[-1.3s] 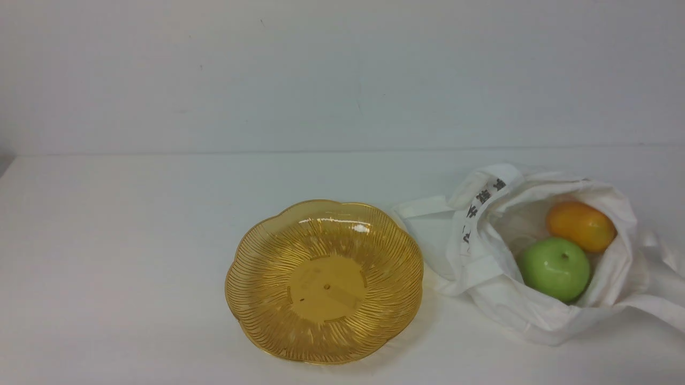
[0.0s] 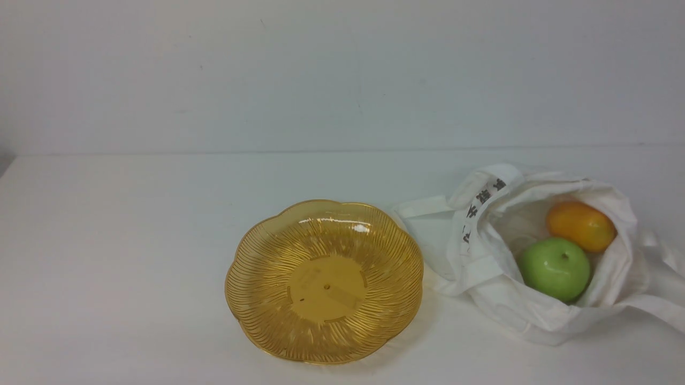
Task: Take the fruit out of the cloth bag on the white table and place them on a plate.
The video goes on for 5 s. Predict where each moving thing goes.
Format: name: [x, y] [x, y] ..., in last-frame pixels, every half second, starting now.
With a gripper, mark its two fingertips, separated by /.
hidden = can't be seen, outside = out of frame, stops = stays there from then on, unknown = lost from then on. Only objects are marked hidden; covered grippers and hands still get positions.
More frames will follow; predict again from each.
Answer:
green apple: [554, 271] [554, 271] [554, 271] [555, 271] [556, 271] [561, 273] [540, 249] [408, 229] [305, 291] [294, 296] [308, 304]
orange mango: [581, 226] [581, 226] [581, 226] [581, 225] [580, 224] [578, 225] [574, 232] [570, 240] hidden [570, 240] [570, 240]
robot's right gripper: outside outside [666, 233]/[666, 233] [564, 240]/[579, 236] [536, 267]/[592, 256] [534, 269]/[584, 261] [556, 227]/[613, 225] [399, 233]/[445, 220] [290, 296]/[334, 276] [277, 304]/[324, 279] [457, 186]/[472, 177]

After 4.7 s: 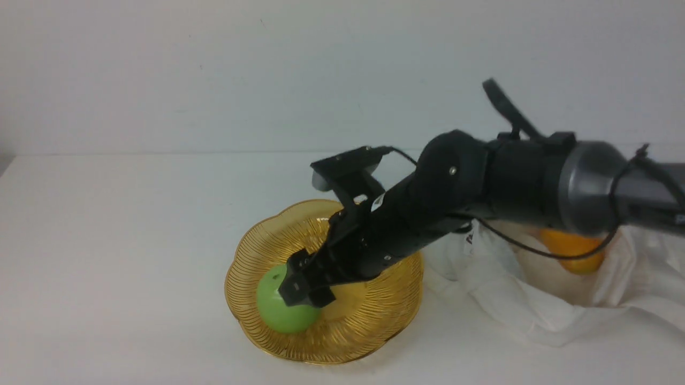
green apple: [289, 298] [320, 308] stops
robot's right gripper: [288, 292]/[331, 264] [567, 172]/[568, 172] [587, 224]/[595, 223] [550, 245]/[595, 235] [592, 195]/[607, 192] outside outside outside outside stops

